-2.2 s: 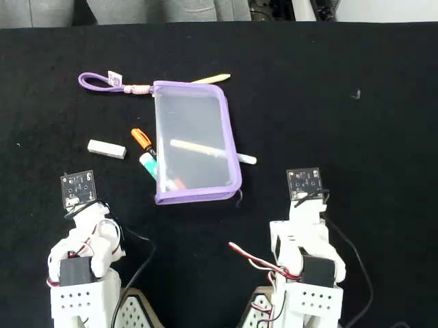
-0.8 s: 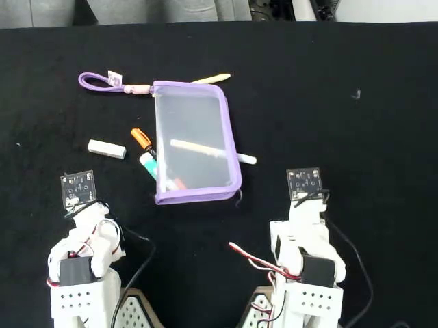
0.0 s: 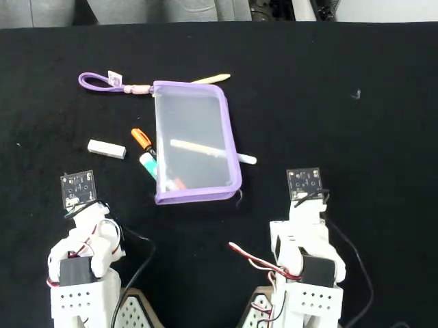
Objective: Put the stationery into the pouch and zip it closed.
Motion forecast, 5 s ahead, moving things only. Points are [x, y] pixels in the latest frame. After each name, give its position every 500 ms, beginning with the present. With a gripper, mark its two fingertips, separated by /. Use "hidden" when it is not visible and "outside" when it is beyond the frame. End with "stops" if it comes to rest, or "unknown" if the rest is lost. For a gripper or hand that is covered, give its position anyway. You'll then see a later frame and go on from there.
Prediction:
left gripper: [86, 198]/[91, 198] [86, 198]/[91, 198] [86, 198]/[91, 198] [86, 198]/[91, 198] [86, 198]/[91, 198] [88, 198]/[93, 198] [90, 197]/[96, 197] [74, 178]/[81, 178] [30, 129]/[42, 130] [65, 86]/[78, 88] [88, 79]/[99, 74]
right gripper: [293, 198]/[300, 198] [293, 198]/[300, 198] [292, 195]/[299, 195] [293, 169]/[306, 171] [297, 115]/[325, 120] [279, 112]/[306, 114] [260, 108]/[287, 109] [249, 107]/[275, 106] stops

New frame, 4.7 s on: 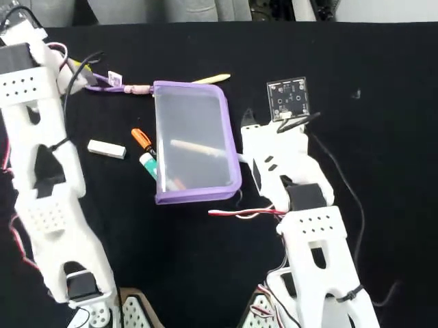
clear pouch with purple zipper: [196, 142] [196, 142] [196, 142] [195, 143] [193, 144] [184, 134] [194, 114] [195, 108] [206, 127] [229, 150] [230, 151]
left gripper: [81, 69]/[92, 70] [92, 85]/[104, 77] [103, 87]/[109, 79] [102, 91]/[106, 86] [88, 85]/[91, 81] [85, 44]/[90, 41] [138, 7]/[146, 6] [205, 0]/[213, 0] [243, 4]/[250, 6] [256, 9]/[263, 14] [258, 13]/[264, 17]
right gripper: [249, 108]/[275, 107] [248, 109]/[275, 108] [248, 109]/[275, 108] [248, 109]/[275, 108] [248, 109]/[275, 108] [248, 109]/[275, 108] [253, 107]/[280, 106] [291, 104]/[332, 100] [332, 115]/[386, 112] [342, 121]/[401, 117] [289, 69]/[341, 57]

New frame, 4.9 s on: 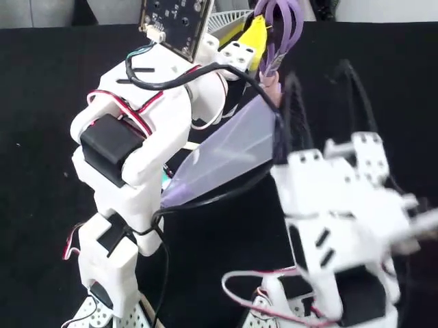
clear pouch with purple zipper: [229, 150] [231, 152] [233, 150] [236, 154] [240, 154] [242, 145] [230, 146] [214, 145] [204, 144] [194, 144] [171, 154]
left gripper: [256, 12]/[262, 16] [265, 18]/[272, 22] [280, 26]/[287, 31] [263, 27]/[292, 43] [249, 40]/[294, 70] [207, 102]/[255, 143] [162, 158]/[202, 192] [179, 180]/[208, 209] [175, 165]/[203, 187] [171, 149]/[198, 166] [156, 153]/[181, 165]
right gripper: [292, 72]/[344, 61] [278, 53]/[326, 42] [300, 42]/[328, 42] [302, 36]/[324, 33] [301, 26]/[316, 20] [296, 6]/[309, 2] [270, 0]/[283, 0] [209, 8]/[222, 6] [175, 28]/[186, 21] [140, 48]/[150, 36] [87, 86]/[96, 70]

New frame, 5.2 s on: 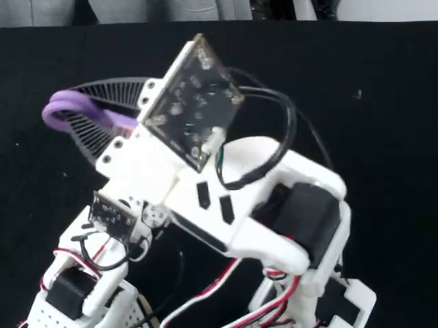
clear pouch with purple zipper: [157, 161] [106, 150] [169, 159] [210, 163] [194, 167] [147, 180] [146, 180] [161, 172] [178, 159] [178, 171] [172, 184]
left gripper: [147, 161]/[171, 171] [127, 139]/[155, 145] [128, 138]/[156, 144] [112, 151]/[144, 157] [120, 187]/[149, 198] [126, 190]/[155, 201] [127, 187]/[155, 197] [114, 180]/[143, 188] [93, 169]/[121, 173] [86, 155]/[114, 159] [90, 147]/[118, 152]
right gripper: [60, 106]/[69, 89] [86, 85]/[92, 63] [171, 43]/[181, 24] [185, 41]/[194, 25] [105, 60]/[113, 44] [76, 67]/[80, 51] [99, 52]/[102, 34] [129, 31]/[134, 18] [158, 9]/[165, 5] [121, 44]/[125, 35] [76, 77]/[78, 61]

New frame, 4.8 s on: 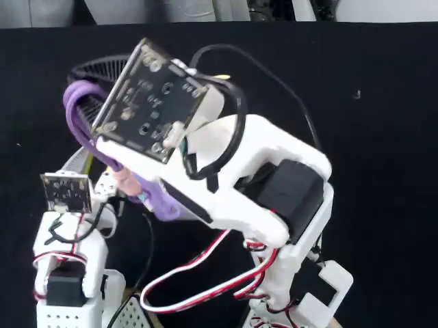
clear pouch with purple zipper: [171, 188] [174, 179] [177, 170] [179, 161] [180, 123] [176, 121] [174, 127] [184, 133] [188, 134] [187, 132] [194, 141]
left gripper: [88, 145]/[115, 150] [94, 149]/[123, 154] [101, 154]/[130, 158] [107, 158]/[138, 161] [104, 171]/[134, 175] [107, 174]/[136, 179] [109, 153]/[139, 157] [131, 132]/[162, 137] [148, 127]/[178, 133] [150, 127]/[180, 134] [149, 131]/[184, 144]
right gripper: [72, 89]/[73, 70] [83, 59]/[86, 47] [95, 30]/[99, 23] [106, 0]/[112, 0] [121, 0]/[128, 0] [147, 0]/[155, 0] [170, 20]/[179, 11] [197, 44]/[207, 28] [214, 60]/[222, 45] [222, 76]/[229, 64] [239, 99]/[245, 90]

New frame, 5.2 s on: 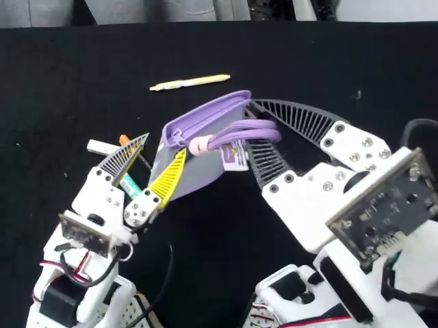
clear pouch with purple zipper: [196, 145] [202, 149] [206, 151] [199, 149] [192, 154] [181, 157] [172, 168] [171, 171] [170, 172] [157, 173] [143, 179]
green and white glue stick: [135, 192] [135, 192] hidden hidden hidden [132, 195] [126, 199] [122, 201] [122, 201] hidden hidden
left gripper: [149, 133]/[186, 148] [165, 134]/[197, 157] [188, 136]/[210, 159] [189, 142]/[204, 153] [186, 155]/[197, 164] [177, 160]/[187, 167] [175, 157]/[186, 168] [173, 160]/[185, 171] [172, 162]/[184, 173] [147, 164]/[162, 175] [124, 166]/[141, 178]
right gripper: [245, 108]/[252, 100] [252, 117]/[260, 110] [255, 126]/[263, 119] [269, 118]/[276, 112] [304, 76]/[313, 70] [334, 36]/[345, 28] [329, 16]/[339, 10] [312, 19]/[321, 15] [304, 41]/[312, 37] [292, 62]/[299, 59] [275, 73]/[282, 71]

